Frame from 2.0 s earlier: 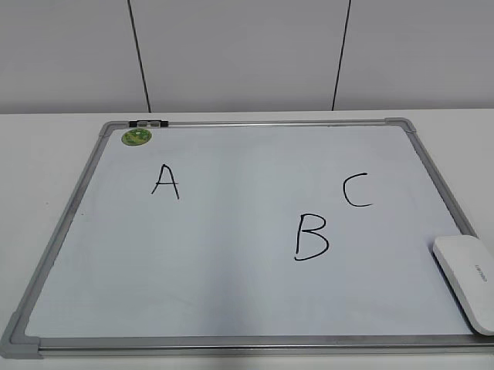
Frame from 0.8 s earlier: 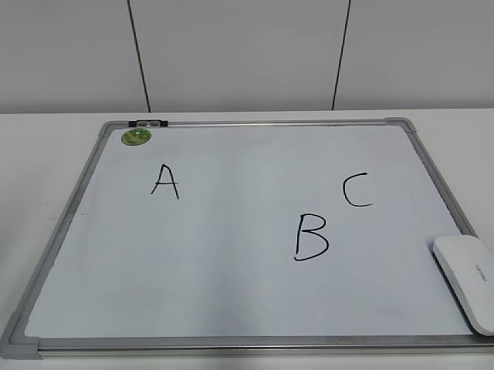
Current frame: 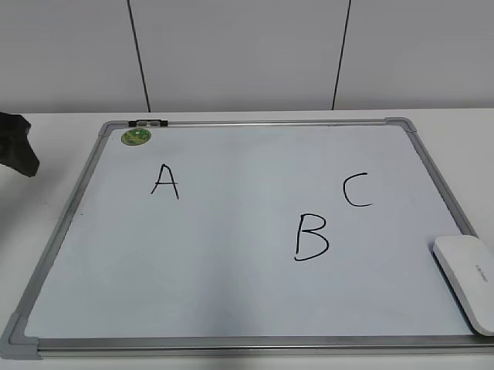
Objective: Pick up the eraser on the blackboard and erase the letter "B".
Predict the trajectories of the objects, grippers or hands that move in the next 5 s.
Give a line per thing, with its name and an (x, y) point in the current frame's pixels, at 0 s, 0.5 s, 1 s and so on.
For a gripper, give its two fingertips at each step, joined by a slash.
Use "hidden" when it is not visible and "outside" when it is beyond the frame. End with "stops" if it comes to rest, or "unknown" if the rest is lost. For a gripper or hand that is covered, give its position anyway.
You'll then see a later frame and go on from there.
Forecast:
left gripper: (0, 177)/(32, 176) (31, 195)/(64, 194) (43, 205)/(69, 204) (54, 214)/(74, 214) (59, 214)/(74, 214) stops

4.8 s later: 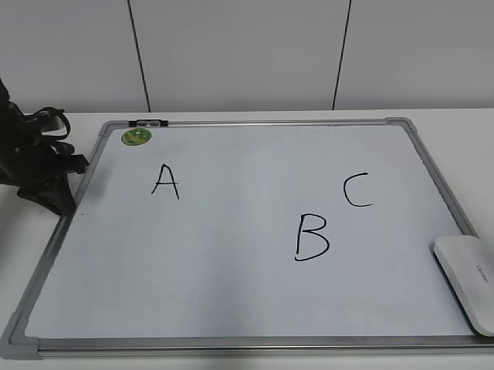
white eraser: (472, 284) (472, 284) (472, 284) (472, 285) (467, 249) (399, 208) (343, 210) (336, 220) (317, 231) (287, 245) (286, 244)
right gripper: outside (467, 278)/(492, 273) (461, 286)/(492, 280) (455, 294)/(492, 286) (448, 258)/(492, 249) (377, 219)/(424, 205) (323, 224)/(364, 203) (318, 233)/(357, 212) (301, 246)/(338, 223) (272, 262)/(309, 236) (271, 261)/(308, 236)

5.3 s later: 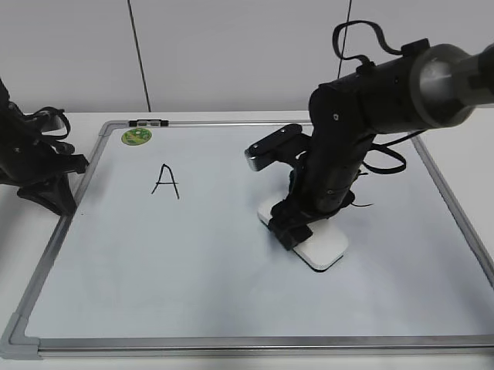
white eraser: (303, 233) (337, 197) (360, 146) (457, 138) (455, 171) (440, 185) (434, 189) stops
left gripper: (62, 216)/(73, 214) (62, 216)/(73, 214) (62, 216)/(73, 214) (62, 216)/(73, 214) (62, 216)/(73, 214) (62, 216)/(73, 214) (62, 216)/(73, 214) (57, 198)/(73, 197) outside outside outside
right gripper: (287, 248)/(323, 225) (320, 212)/(359, 190) (341, 163)/(382, 140) (435, 146)/(485, 137) (430, 173)/(480, 169) (419, 189)/(466, 185) (414, 184)/(461, 181) (422, 153)/(469, 151) outside outside outside

